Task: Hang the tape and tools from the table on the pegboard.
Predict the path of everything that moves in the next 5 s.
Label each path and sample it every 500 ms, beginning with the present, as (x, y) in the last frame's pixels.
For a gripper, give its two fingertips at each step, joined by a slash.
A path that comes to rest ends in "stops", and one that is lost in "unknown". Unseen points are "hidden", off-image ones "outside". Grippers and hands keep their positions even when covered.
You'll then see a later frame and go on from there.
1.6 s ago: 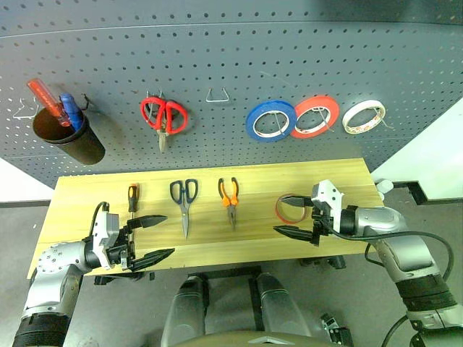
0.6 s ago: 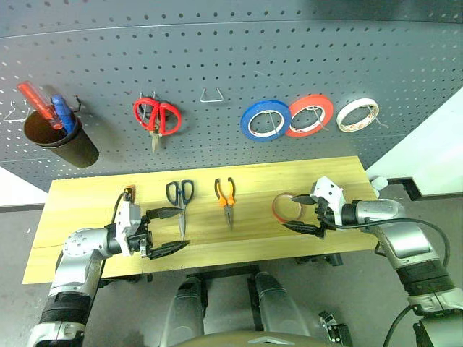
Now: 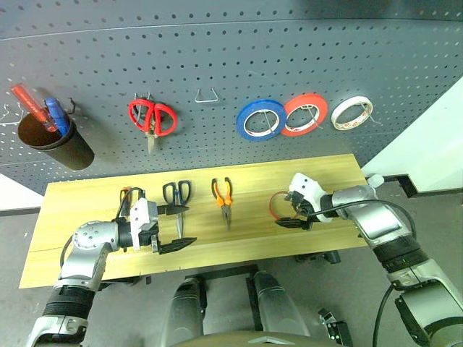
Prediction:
thin red tape roll: (284, 206) (287, 205) (289, 206) (289, 212) (288, 184) (297, 153) (306, 134) (300, 142) (297, 132) (294, 136) (293, 140)
orange and black pliers: (224, 200) (225, 197) (227, 195) (228, 194) (226, 198) (224, 207) (224, 212) stops
blue-handled scissors: (178, 205) (179, 203) (180, 200) (181, 199) (179, 202) (180, 211) (180, 217) stops
orange and black screwdriver: (124, 217) (126, 214) (127, 211) (127, 210) (127, 213) (128, 223) (129, 227) stops
left gripper: (190, 208)/(198, 239) (189, 211)/(197, 241) (189, 214)/(196, 245) (191, 217)/(198, 250) (188, 203)/(195, 236) (188, 171)/(195, 206) (185, 144)/(195, 180) (183, 141)/(194, 176) (179, 143)/(192, 178) (174, 160)/(187, 193) (167, 178)/(180, 209)
right gripper: (284, 199)/(274, 222) (281, 201)/(277, 220) (279, 205)/(279, 219) (281, 215)/(281, 220) (283, 195)/(281, 201) (288, 167)/(285, 172) (295, 148)/(291, 153) (290, 153)/(287, 158) (287, 140)/(283, 145) (293, 159)/(286, 172) (293, 178)/(282, 197)

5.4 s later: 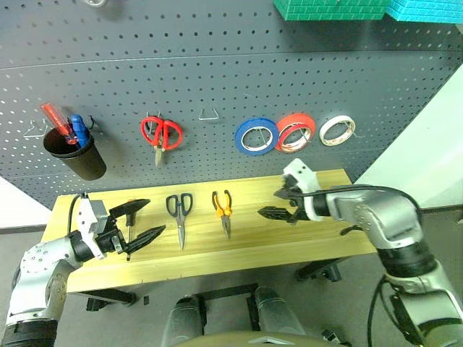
thin red tape roll: (294, 137) (305, 129) (311, 117) (316, 110) (319, 110) (322, 112) (322, 113) (325, 113) (313, 124) hidden hidden
orange and black pliers: (224, 212) (226, 205) (225, 198) (224, 194) (224, 193) (226, 194) (231, 192) (228, 187) (216, 146) (222, 76) (222, 52)
blue-handled scissors: (180, 217) (182, 209) (178, 202) (177, 198) (178, 197) (180, 197) (179, 197) (179, 195) (181, 202) (180, 207) (179, 208)
orange and black screwdriver: (130, 227) (130, 218) (125, 212) (122, 208) (123, 206) (125, 205) (124, 205) (124, 203) (128, 210) (129, 215) (127, 216)
left gripper: (150, 200)/(166, 226) (145, 207)/(158, 231) (149, 199)/(162, 224) (147, 193)/(160, 217) (142, 194)/(157, 218) (142, 193)/(157, 218) (141, 192)/(156, 215) (146, 191)/(161, 215) (151, 184)/(164, 213) (141, 156)/(160, 184) (135, 136)/(155, 166)
right gripper: (273, 194)/(258, 212) (236, 181)/(226, 207) (227, 170)/(221, 197) (216, 166)/(215, 193) (213, 167)/(216, 191) (217, 178)/(219, 192) (226, 186)/(225, 192) (225, 187)/(221, 192) (219, 147)/(208, 156) (221, 79)/(209, 87) (219, 55)/(207, 57)

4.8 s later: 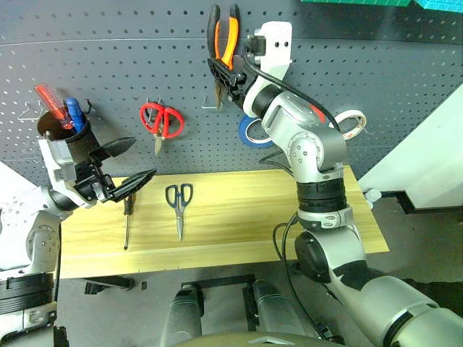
thin red tape roll: hidden hidden (304, 131) hidden (298, 135) (305, 136) (311, 138) (310, 138) (308, 136) (308, 133) (309, 130)
orange and black pliers: (223, 55) (220, 47) (209, 71) (213, 92) (217, 99) (224, 100) (229, 100) (229, 100) (226, 99) (224, 97) (223, 94)
orange and black screwdriver: (127, 216) (127, 216) (127, 216) (128, 217) (128, 217) (134, 215) hidden (137, 213) (136, 214) stops
left gripper: (137, 139)/(156, 169) (133, 131)/(154, 162) (131, 131)/(152, 161) (131, 132)/(152, 161) (130, 149)/(153, 176) (136, 181)/(162, 198) (141, 198)/(172, 206) (155, 203)/(186, 210) (164, 206)/(193, 212) (166, 206)/(195, 210) (173, 207)/(193, 209)
right gripper: (221, 57)/(208, 60) (216, 52)/(205, 53) (206, 73)/(195, 76) (228, 61)/(198, 63) (249, 75)/(221, 86) (241, 139)/(229, 167) (239, 179)/(235, 210) (252, 186)/(251, 216) (258, 185)/(260, 217) (257, 186)/(258, 218) (256, 189)/(256, 221)

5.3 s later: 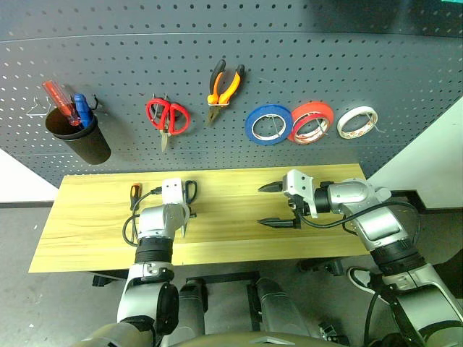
thin red tape roll: (310, 128) (302, 127) (300, 126) (300, 127) (302, 130) (303, 133) stops
orange and black pliers: (222, 92) (213, 92) (209, 92) (212, 93) (216, 96) (220, 100) (221, 102) stops
blue-handled scissors: (184, 205) (182, 207) (171, 209) (163, 200) (152, 188) (144, 169) (143, 153) (161, 141) (171, 140) stops
orange and black screwdriver: (134, 212) (128, 215) (125, 217) (127, 217) (130, 218) (132, 218) (134, 219) (135, 218) (135, 218) hidden (135, 218)
left gripper: (181, 210)/(187, 210) (179, 213)/(184, 214) (166, 218)/(172, 220) (157, 211)/(164, 215) (146, 201)/(155, 206) (141, 182)/(151, 188) (142, 168)/(152, 173) (158, 157)/(167, 162) (166, 155)/(176, 159) (162, 152)/(179, 158) (140, 163)/(171, 175)
right gripper: (258, 190)/(257, 221) (260, 187)/(260, 218) (261, 179)/(259, 210) (262, 168)/(259, 199) (261, 153)/(257, 186) stops

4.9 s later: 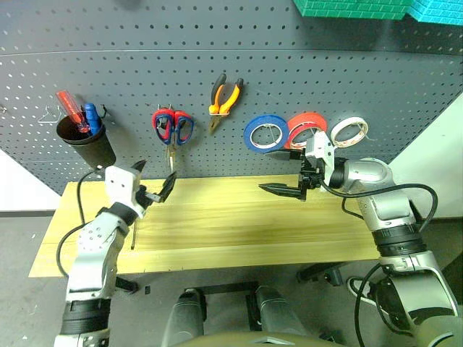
thin red tape roll: (305, 136) (306, 137) (306, 141) (307, 141) (312, 142) (323, 130) (333, 114) (337, 112) (337, 112) (339, 113) (337, 119)
orange and black pliers: (223, 103) (224, 103) (226, 107) (227, 107) (231, 106) (236, 88) (237, 67) (238, 61) (237, 61) (240, 61) (241, 70)
blue-handled scissors: (172, 137) (171, 137) (174, 140) (177, 141) (181, 139) (177, 123) (169, 107) (171, 105) (169, 105) (171, 104) (174, 109)
orange and black screwdriver: (135, 218) (136, 218) (137, 219) (138, 219) (141, 217) (140, 205) (135, 195) (134, 192) (133, 196) (132, 204) (137, 207)
left gripper: (145, 160)/(176, 172) (120, 173)/(153, 186) (109, 179)/(143, 186) (102, 186)/(136, 190) (103, 191)/(137, 194) (109, 190)/(140, 192) (117, 176)/(146, 176) (123, 176)/(142, 177) (128, 184)/(136, 185) (126, 193)/(134, 193) (135, 198)/(143, 200)
right gripper: (263, 154)/(258, 186) (259, 143)/(257, 174) (257, 128)/(256, 162) (253, 141)/(252, 174) (229, 180)/(229, 210) (207, 182)/(202, 208) (211, 182)/(205, 207) (213, 179)/(206, 204) (217, 173)/(210, 198) (219, 166)/(214, 192) (226, 164)/(225, 195)

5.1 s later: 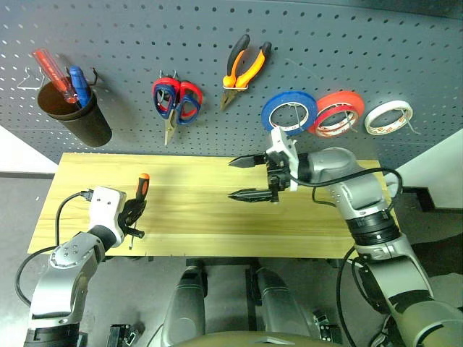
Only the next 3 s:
thin red tape roll: (336, 121) (325, 131) (321, 137) (318, 142) stops
orange and black pliers: (242, 72) (239, 93) (239, 100) (239, 106) stops
blue-handled scissors: (175, 111) (181, 126) (183, 130) (186, 135) stops
orange and black screwdriver: (138, 207) (140, 165) (105, 117) (67, 68) (56, 59) (79, 93) (90, 116)
left gripper: (137, 199)/(145, 202) (137, 159)/(148, 163) (100, 113)/(115, 116) (61, 65)/(78, 66) (49, 56)/(66, 58) (69, 85)/(87, 87) (64, 85)/(104, 93)
right gripper: (228, 164)/(227, 196) (246, 134)/(243, 169) (253, 124)/(250, 159) (257, 112)/(255, 148) (258, 109)/(255, 145) (257, 110)/(253, 146) (259, 113)/(253, 149)

